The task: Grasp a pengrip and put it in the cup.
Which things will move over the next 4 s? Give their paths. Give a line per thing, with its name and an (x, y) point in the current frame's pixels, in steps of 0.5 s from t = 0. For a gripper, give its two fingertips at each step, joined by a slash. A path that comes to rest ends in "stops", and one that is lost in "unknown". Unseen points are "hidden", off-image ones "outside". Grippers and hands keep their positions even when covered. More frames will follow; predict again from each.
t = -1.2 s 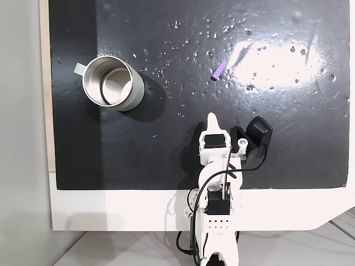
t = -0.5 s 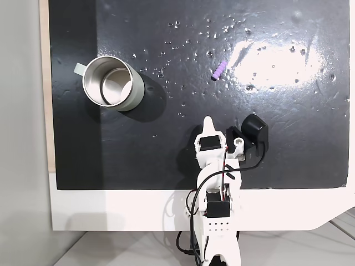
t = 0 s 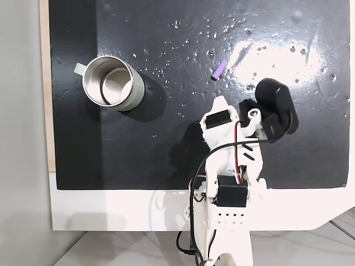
white robot gripper: (219, 97)/(221, 98) (215, 63)/(219, 66) (215, 70)/(224, 75) (219, 72)/(230, 77) (217, 70)/(228, 75) (216, 69)/(223, 73) (213, 63)/(219, 67) (161, 67)/(168, 69) (111, 88)/(117, 89)

